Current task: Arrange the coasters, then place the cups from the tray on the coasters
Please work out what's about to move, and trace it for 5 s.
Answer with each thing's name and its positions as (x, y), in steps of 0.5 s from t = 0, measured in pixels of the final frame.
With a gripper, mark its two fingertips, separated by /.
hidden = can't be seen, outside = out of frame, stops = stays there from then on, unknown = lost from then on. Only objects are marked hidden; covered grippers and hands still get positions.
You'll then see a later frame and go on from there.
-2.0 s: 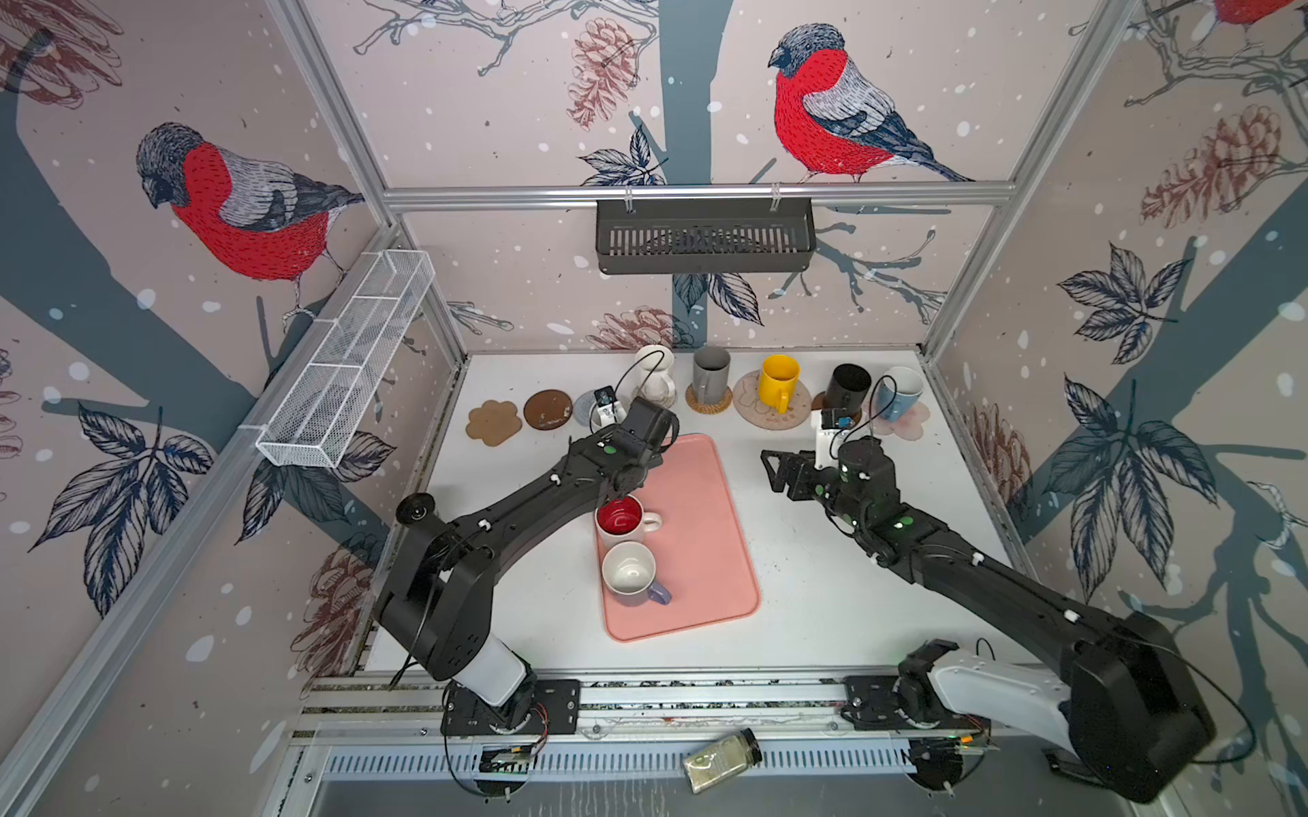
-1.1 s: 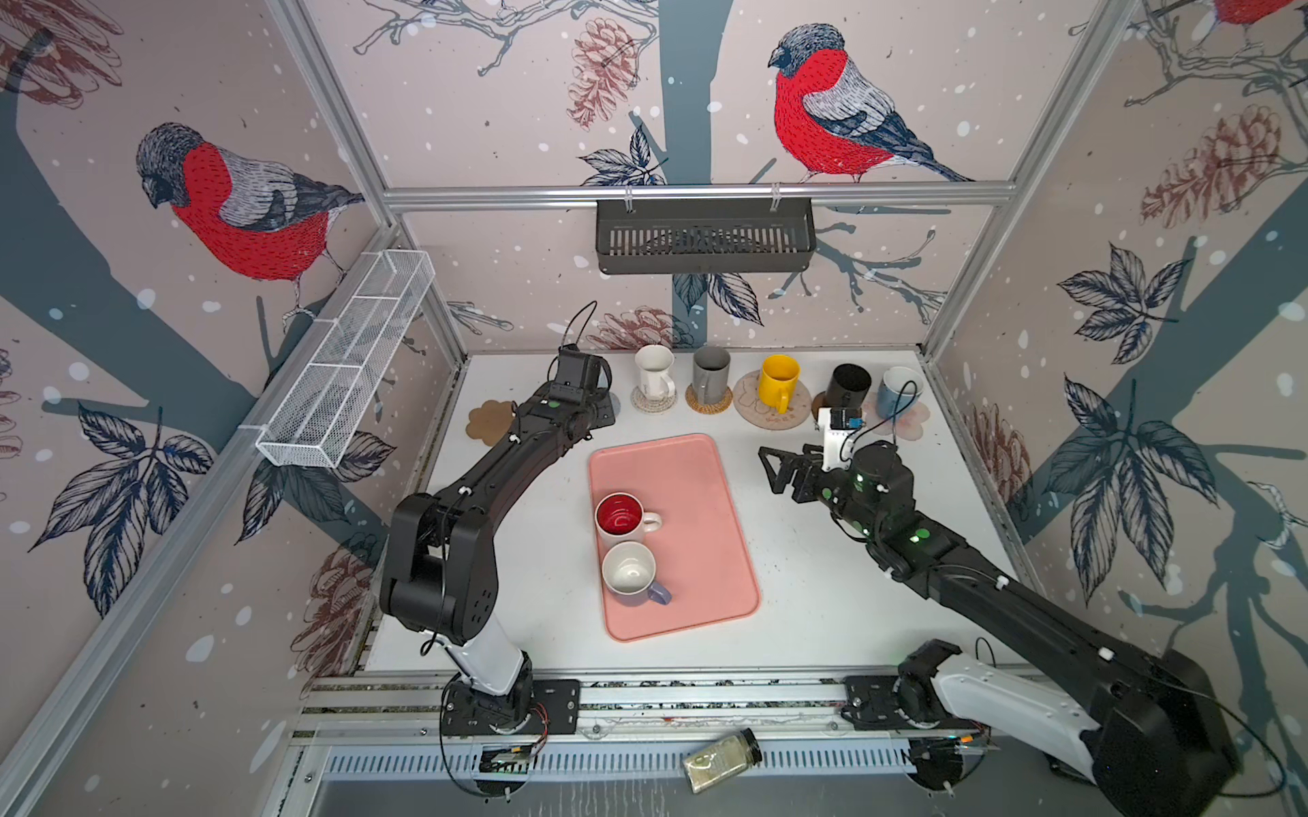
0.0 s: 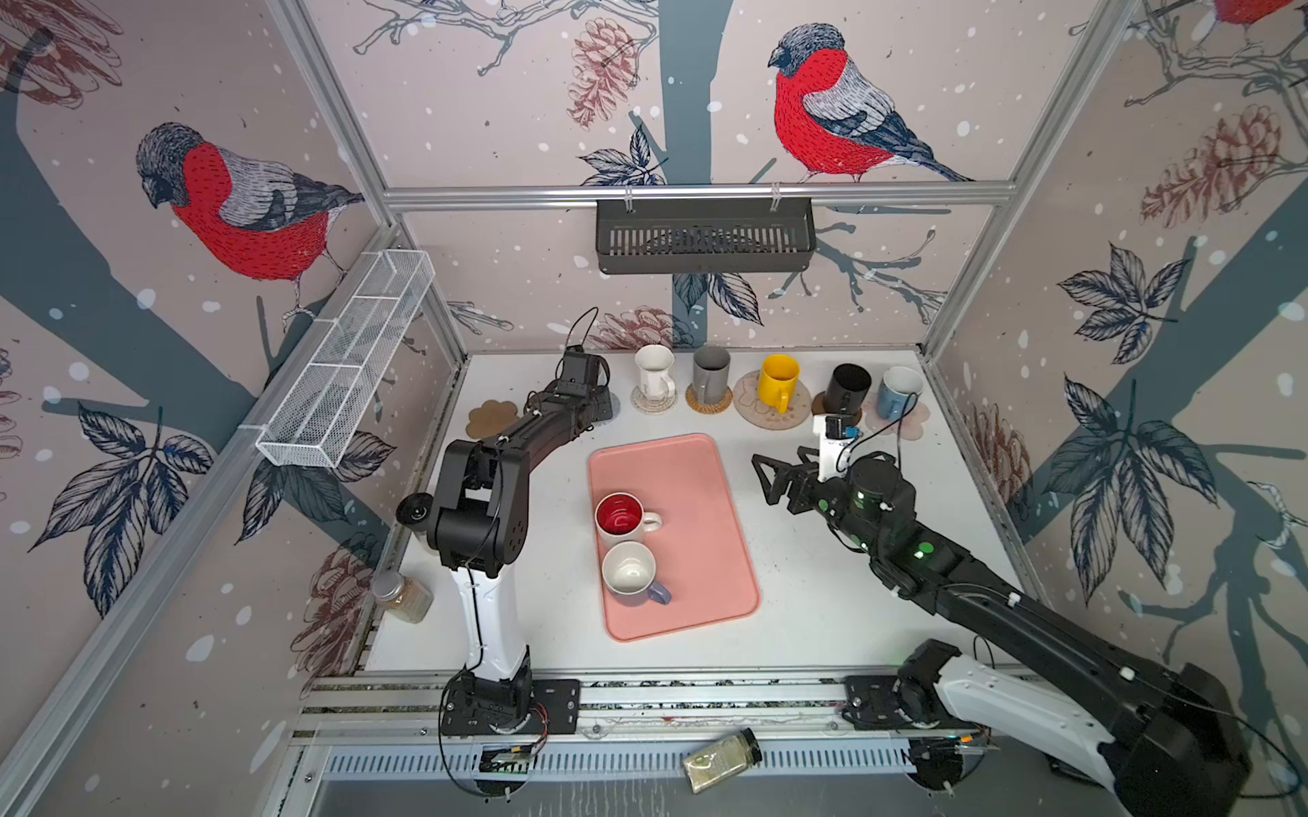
white mug with red interior: (623, 519) (623, 519) (623, 519) (623, 519) (623, 519) (623, 519) (623, 519) (623, 519) (624, 513) (637, 486) (650, 460)
robot's left gripper: (587, 402)/(593, 401) (591, 393)/(597, 392) (592, 401)/(598, 399) (577, 416)/(608, 409) (557, 396)/(603, 385) (552, 434)/(600, 419) (551, 467)/(593, 459) (551, 476)/(593, 470) stops
robot's right gripper: (755, 457)/(797, 450) (751, 460)/(794, 453) (750, 461)/(792, 454) (749, 463)/(791, 455) (734, 472)/(770, 458) (686, 505)/(712, 482) (662, 522)/(684, 496) (647, 530)/(661, 508) (646, 531)/(651, 523) (652, 517)/(658, 511) (657, 488)/(665, 486)

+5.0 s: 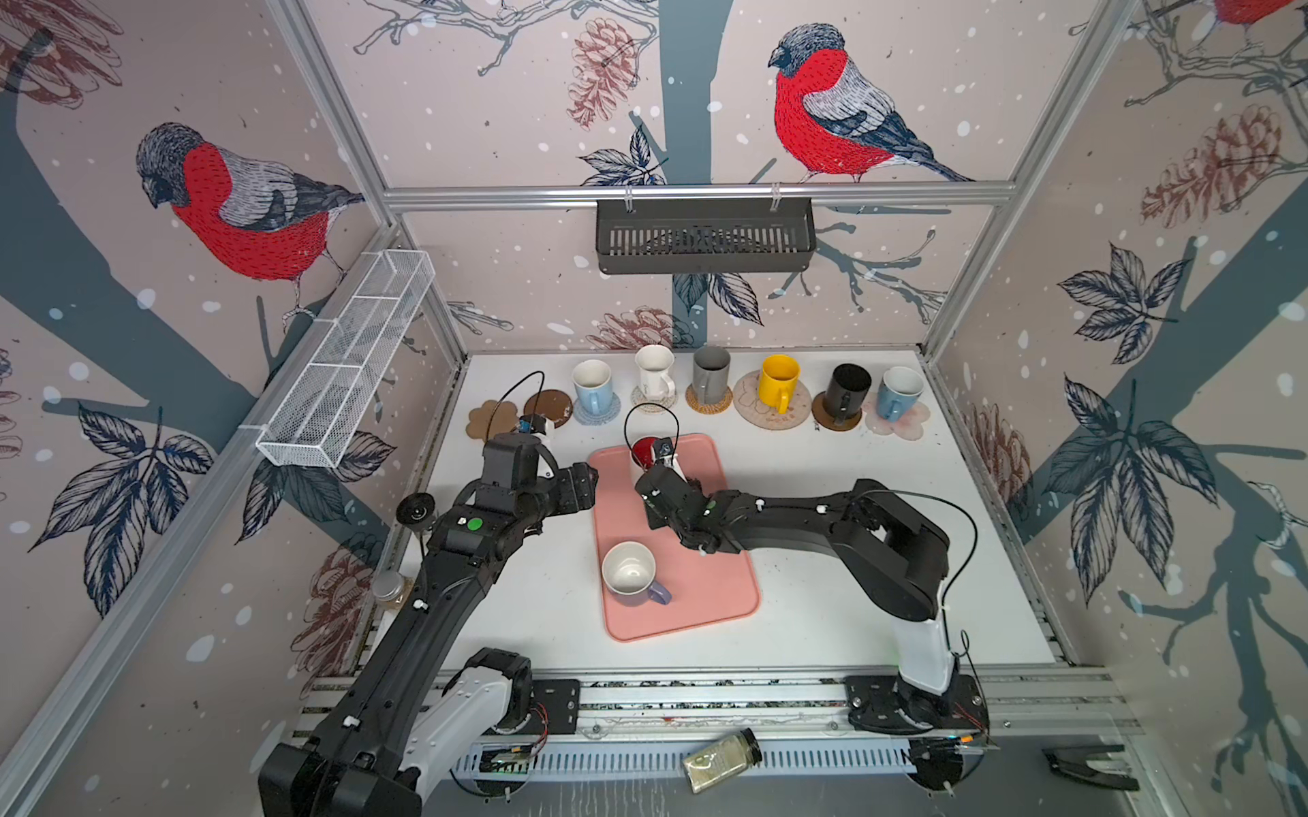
white mug with red interior: (650, 460) (652, 460) (652, 460) (652, 460) hidden hidden hidden hidden hidden hidden (545, 386)
robot's left gripper: (555, 480)/(596, 474) (551, 477)/(593, 471) (551, 478)/(592, 471) (585, 484)/(622, 480) (631, 495)/(667, 490) (645, 484)/(677, 478) (641, 479)/(656, 476) (642, 479)/(649, 477) (619, 460)/(627, 458) (541, 428)/(549, 425) (545, 410)/(552, 409)
robot's right gripper: (657, 488)/(665, 486) (644, 495)/(676, 487) (612, 515)/(641, 500) (680, 489)/(709, 480) (778, 467)/(809, 474) (788, 476)/(817, 485) (784, 480)/(813, 487) stops

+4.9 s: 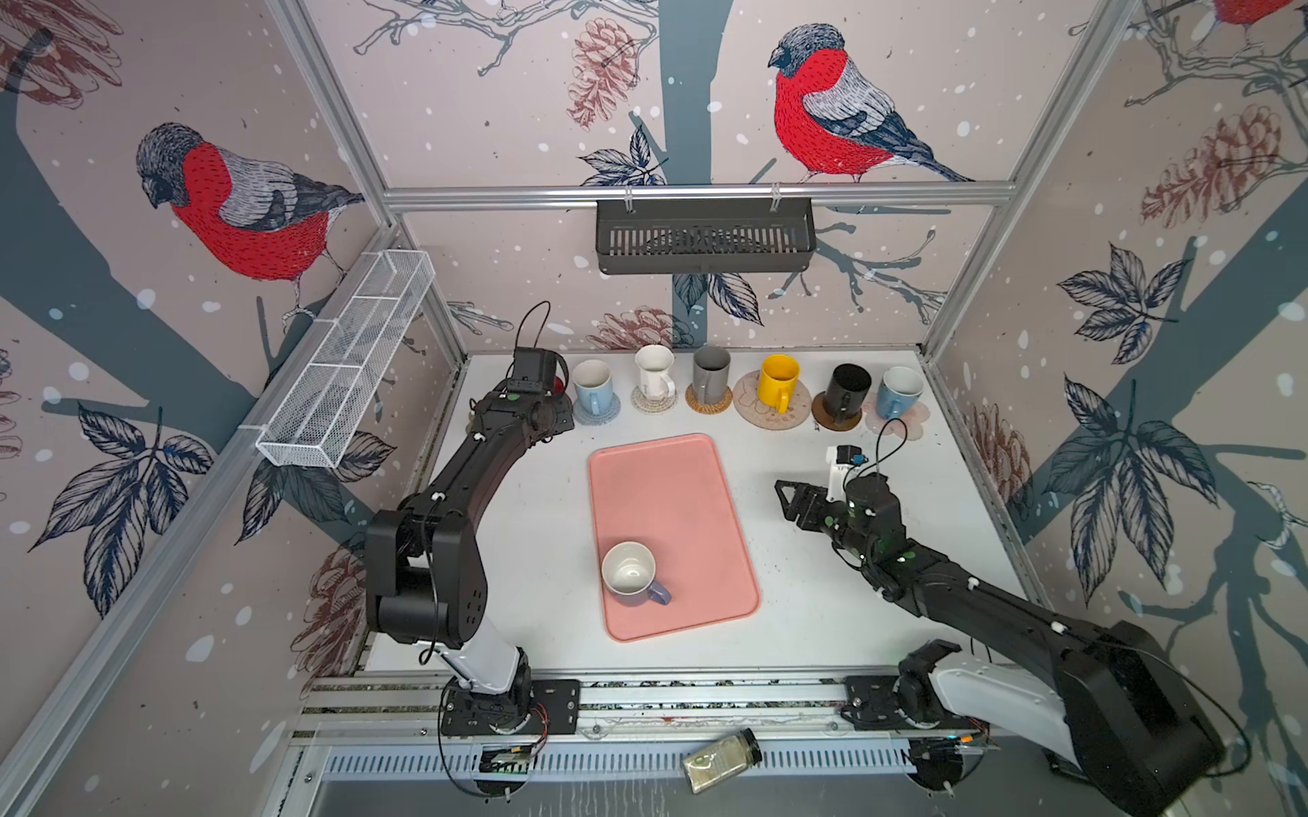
robot's left gripper: (544, 418)/(552, 416) (534, 403)/(542, 402) (543, 405)/(550, 403) (541, 402)/(548, 401) (541, 407)/(548, 405) (538, 408)/(554, 405) (520, 402)/(559, 393) (515, 409)/(561, 393) (539, 445)/(582, 433) (543, 478)/(584, 467) (546, 479)/(587, 469)
robot's right gripper: (778, 484)/(805, 489) (776, 484)/(804, 490) (776, 484)/(804, 490) (777, 485)/(804, 490) (777, 485)/(805, 490) (778, 484)/(806, 490) (780, 481)/(808, 486) (727, 495)/(750, 481) (676, 569)/(692, 541) (649, 595)/(662, 568) (646, 586)/(650, 578)

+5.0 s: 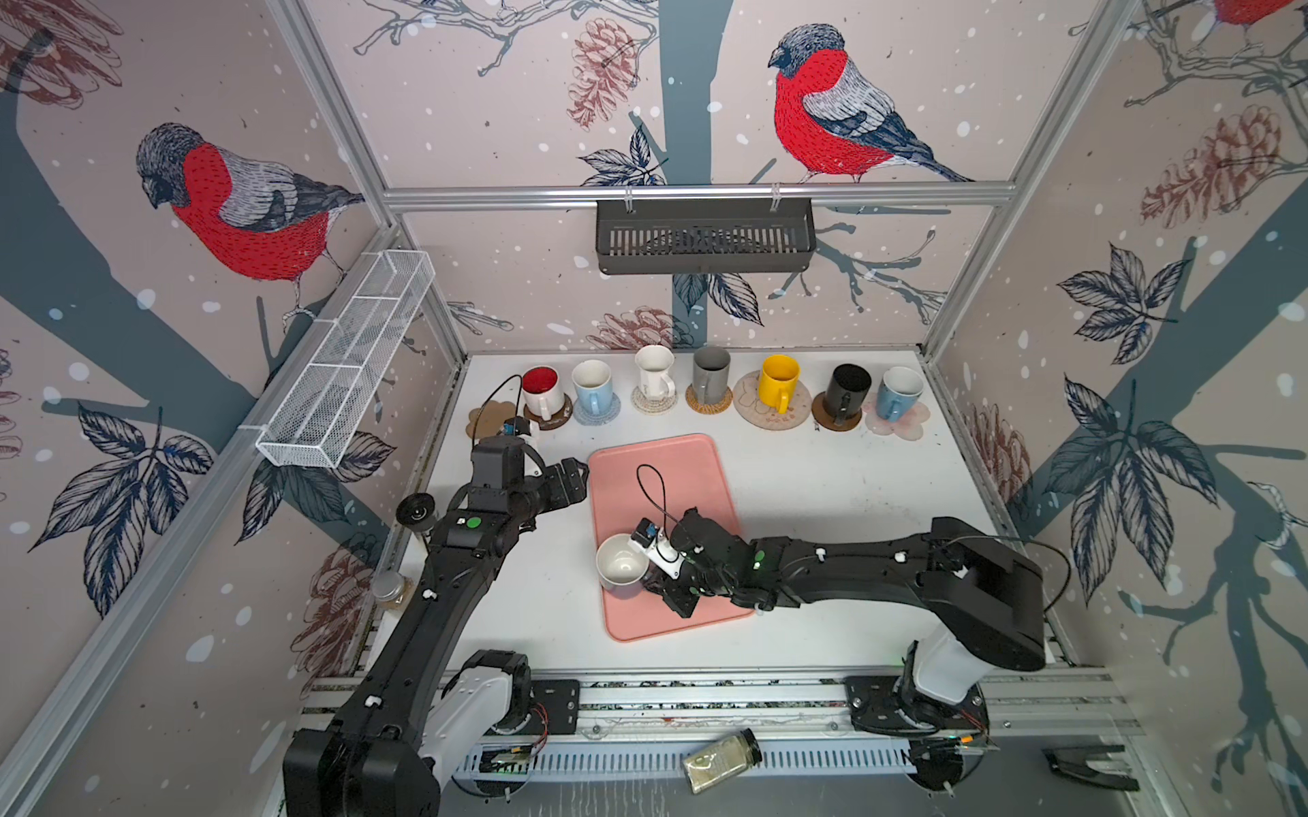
lavender mug with cream interior: (625, 566) (662, 498) (684, 465) (689, 466) (689, 468) (689, 468) (689, 468) (689, 468) (689, 468) hidden hidden
robot's left gripper: (546, 479)/(587, 469) (551, 476)/(590, 466) (552, 477)/(591, 468) (554, 478)/(592, 469) (553, 479)/(592, 469) (554, 479)/(594, 470) (585, 477)/(626, 477) (631, 474)/(673, 478) (657, 482)/(696, 484) (670, 490)/(702, 490) (681, 487)/(697, 487)
robot's right gripper: (646, 586)/(650, 578) (660, 545)/(666, 539) (691, 474)/(699, 473) (688, 482)/(696, 482) (678, 487)/(699, 486) (651, 496)/(680, 490) (674, 483)/(702, 478) (772, 472)/(810, 468) (805, 479)/(845, 490) stops

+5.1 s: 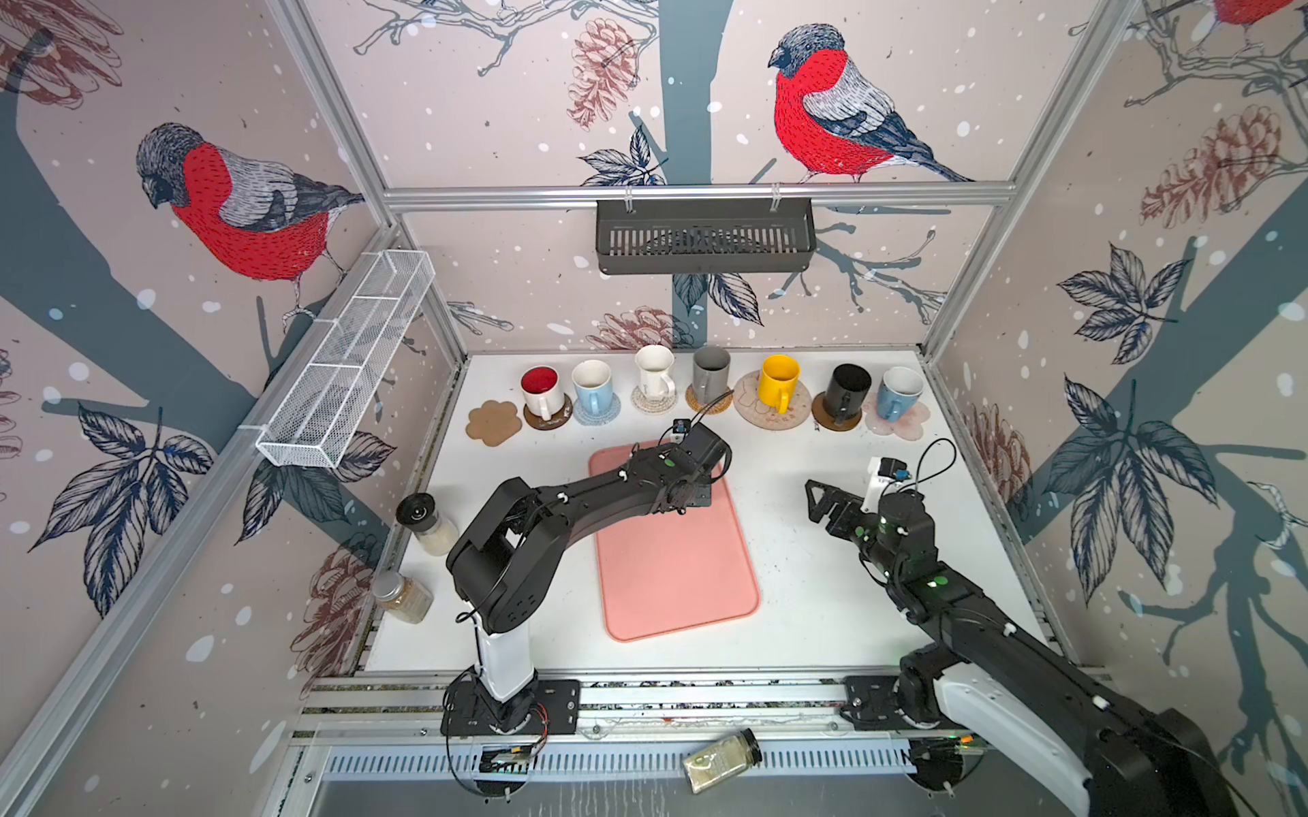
robot's left gripper: (680, 486)/(694, 487) (675, 484)/(682, 484) (600, 459)/(609, 458) (519, 461)/(528, 458) (502, 440)/(509, 437) (493, 424)/(500, 420) stops
robot's right gripper: (809, 483)/(848, 498) (807, 484)/(846, 499) (799, 488)/(838, 499) (791, 492)/(830, 501) (777, 472)/(818, 479) (764, 440)/(804, 447) (763, 448)/(802, 455) stops

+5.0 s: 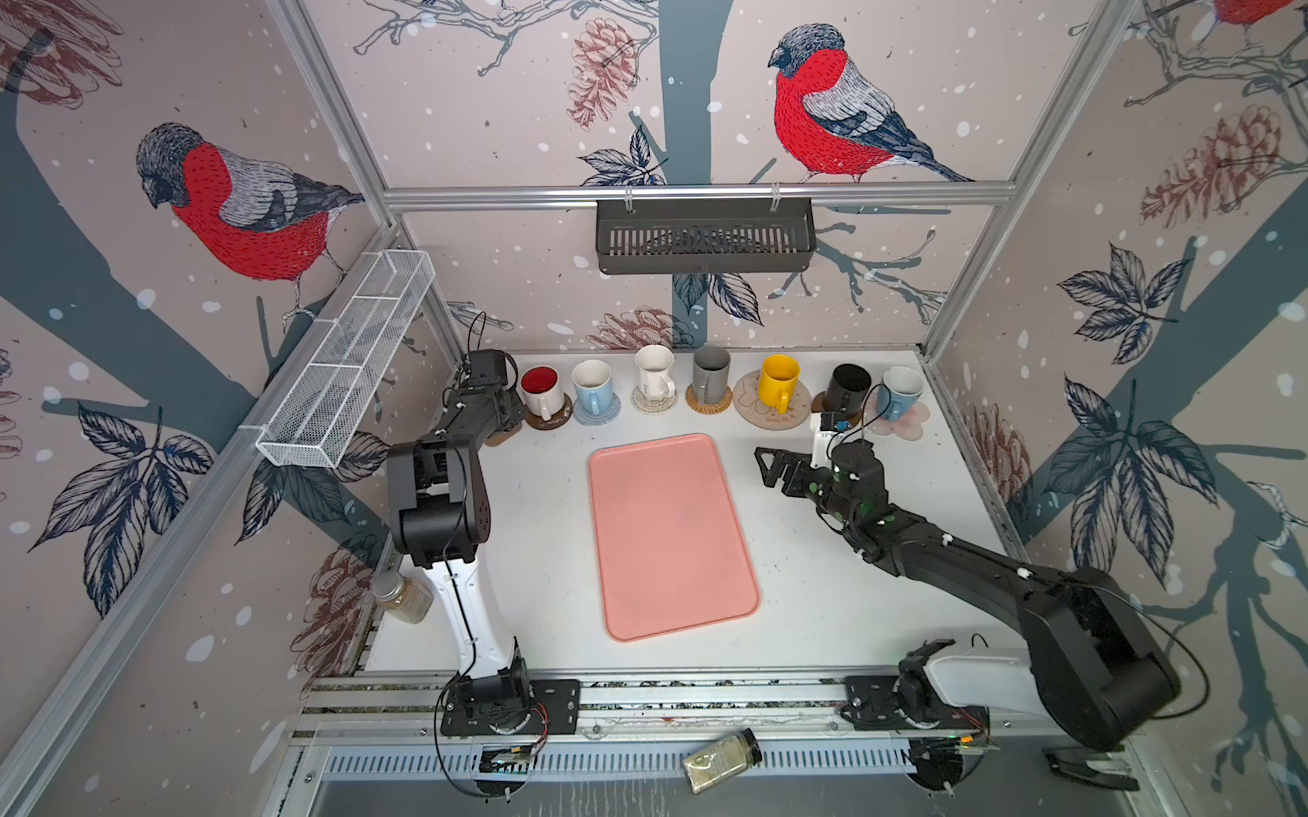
robot's left gripper: (497, 419)/(504, 416) (496, 420)/(503, 417) (483, 424)/(504, 413) (464, 420)/(507, 399) (481, 423)/(528, 404) (484, 438)/(535, 419) (502, 467)/(550, 451) (483, 460)/(532, 444) (515, 458)/(559, 446) (496, 441)/(547, 432) (495, 463)/(543, 448)
robot's right gripper: (757, 451)/(795, 456) (755, 452)/(793, 458) (753, 452)/(791, 457) (757, 451)/(794, 456) (767, 444)/(804, 447) (800, 452)/(844, 458) (834, 477)/(881, 487) (855, 456)/(902, 474) (803, 438)/(854, 443) (876, 455)/(929, 475) (878, 464)/(931, 485)

